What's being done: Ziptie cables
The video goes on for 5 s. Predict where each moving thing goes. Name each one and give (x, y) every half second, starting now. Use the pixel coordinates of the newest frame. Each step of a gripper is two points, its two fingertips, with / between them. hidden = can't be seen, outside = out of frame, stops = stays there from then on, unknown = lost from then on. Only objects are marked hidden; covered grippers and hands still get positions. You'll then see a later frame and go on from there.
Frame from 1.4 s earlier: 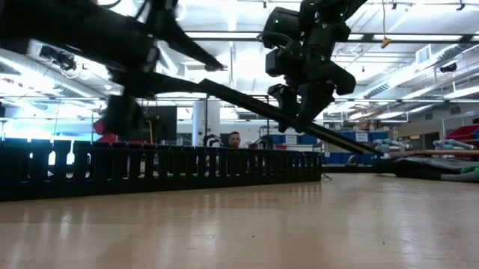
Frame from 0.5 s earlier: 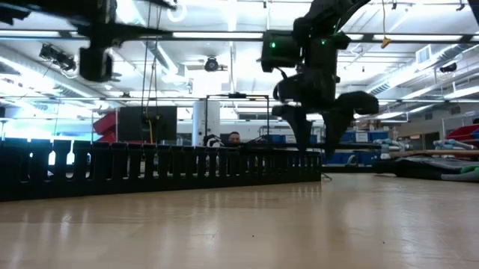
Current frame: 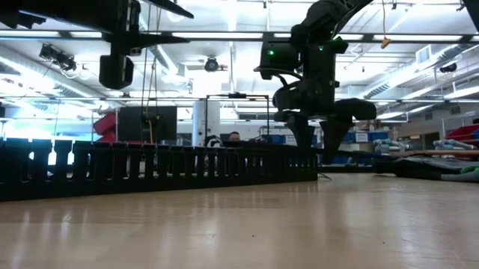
long black duct cover: (314, 152) (311, 151) (307, 150) (305, 149) (304, 149) (302, 149) (299, 149) (304, 146) (312, 133) stops
robot's left gripper: (191, 39)/(194, 18) (214, 60)/(218, 41) (235, 89)/(237, 85) (234, 90)/(234, 89) (234, 92)/(234, 92) (246, 109)/(246, 109) (257, 127)/(257, 127) (266, 115)/(266, 115) (252, 124)/(252, 124) (254, 163)/(254, 163) (273, 172)/(273, 172)
robot's right gripper: (325, 163)/(305, 161) (325, 164)/(305, 161) (325, 164)/(305, 161) (322, 164)/(302, 161) (320, 164)/(301, 160) (321, 164)/(301, 160) (316, 163)/(297, 159) (323, 163)/(303, 160) (332, 145)/(311, 145) stops

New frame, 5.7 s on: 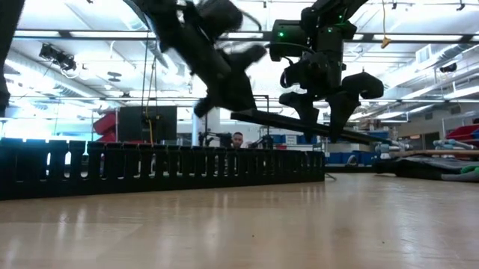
long black duct cover: (310, 129) (309, 133) (310, 136) (317, 143) (314, 147) (316, 151) (312, 147) (306, 139) (306, 146) (299, 142) (302, 148)
robot's left gripper: (257, 119)/(257, 119) (242, 112)/(242, 112) (246, 106)/(246, 106) (249, 103)/(249, 103) (254, 100)/(254, 100) (260, 109)/(260, 109) (267, 107)/(267, 107) (269, 105)/(269, 105) (268, 105)/(268, 105) (262, 111)/(262, 111) (261, 112)/(261, 112)
robot's right gripper: (330, 141)/(308, 141) (328, 145)/(308, 146) (328, 146)/(308, 147) (336, 156)/(315, 156) (334, 163)/(314, 163) (333, 166)/(313, 164) (330, 160)/(309, 157) (328, 156)/(307, 154) (326, 157)/(306, 156) (318, 155)/(298, 155) (327, 162)/(306, 162)

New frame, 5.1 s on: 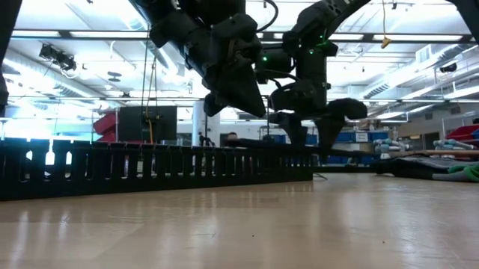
robot's left gripper: (263, 113)/(263, 113) (268, 117)/(268, 117) (273, 122)/(273, 122) (256, 129)/(256, 129) (255, 130)/(255, 130) (255, 131)/(255, 131) (259, 136)/(259, 136) (259, 143)/(259, 143) (258, 145)/(258, 145) (259, 146)/(259, 146) (262, 149)/(262, 149)

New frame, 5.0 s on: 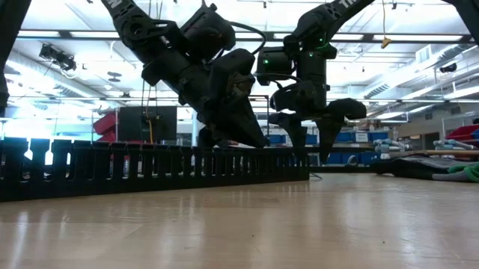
robot's left gripper: (262, 149)/(262, 149) (262, 150)/(262, 150) (272, 139)/(272, 139) (261, 141)/(261, 141) (260, 144)/(260, 144) (260, 145)/(260, 145) (260, 145)/(260, 145) (260, 146)/(260, 146) (261, 147)/(261, 147) stops

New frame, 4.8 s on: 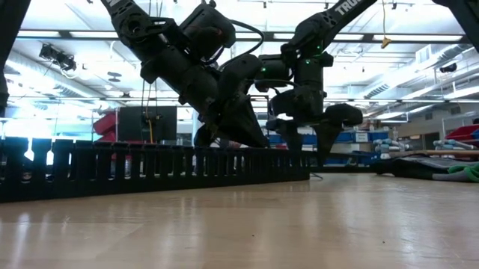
robot's left gripper: (263, 149)/(263, 149) (264, 149)/(264, 149) (267, 145)/(267, 145) (270, 142)/(270, 142) (262, 123)/(262, 123) (202, 86)/(202, 86) (185, 87)/(185, 87) (199, 119)/(203, 114) (182, 147)/(195, 139) (180, 186)/(195, 182) (194, 179)/(195, 179)
robot's right gripper: (318, 166)/(295, 166) (315, 153)/(293, 152) (309, 141)/(285, 143) (297, 138)/(272, 138) (314, 141)/(291, 142) (308, 140)/(293, 141) (284, 139)/(284, 139) (272, 138)/(272, 138) (274, 147)/(274, 147) stops

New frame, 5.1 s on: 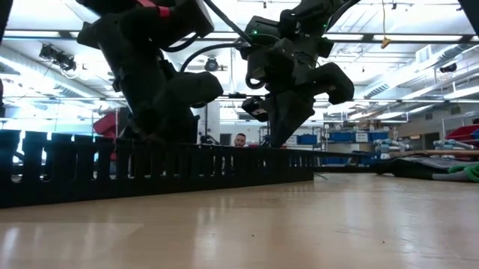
long black duct cover: (303, 152) (307, 152) (294, 149) (299, 150) (309, 152) (312, 152) stops
black slotted cable duct: (145, 168) (159, 162) (172, 152) (166, 159) (166, 168) (171, 167) (174, 167) (179, 167) (183, 167) (185, 167) (188, 167)
robot's left gripper: (195, 179)/(195, 179) (216, 170)/(216, 170) (215, 170)/(215, 170) (214, 172)/(214, 172) (210, 174)/(210, 174) (219, 169)/(224, 168) (206, 155)/(226, 143) (221, 139)/(244, 119) (212, 139)/(233, 132) (221, 136)/(239, 134) (237, 152)/(256, 155)
robot's right gripper: (274, 146)/(274, 146) (271, 144)/(270, 144) (271, 137)/(271, 137) (273, 143)/(273, 143) (272, 150)/(272, 150) (269, 149)/(269, 149) stops

